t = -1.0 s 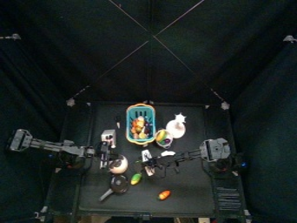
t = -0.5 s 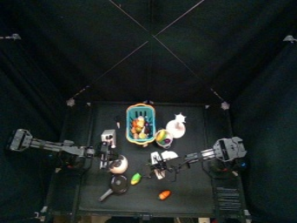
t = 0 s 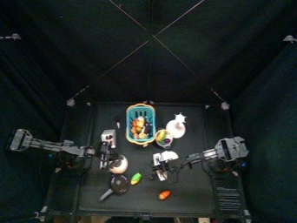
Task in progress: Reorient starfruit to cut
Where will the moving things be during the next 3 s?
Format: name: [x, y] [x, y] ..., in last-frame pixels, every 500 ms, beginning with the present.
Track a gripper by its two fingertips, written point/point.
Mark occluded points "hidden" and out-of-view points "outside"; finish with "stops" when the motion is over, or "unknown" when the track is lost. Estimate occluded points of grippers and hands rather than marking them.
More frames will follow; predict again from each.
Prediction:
green starfruit: [156, 169] [151, 171] [154, 165] [156, 164] [158, 167] [155, 168] [154, 165]
robot's right gripper: [153, 173]/[151, 164] [152, 175]/[152, 166] [152, 170]/[156, 162] [154, 169]/[162, 165] [155, 170]/[163, 171] [152, 170]/[159, 173] [150, 166]/[158, 170]

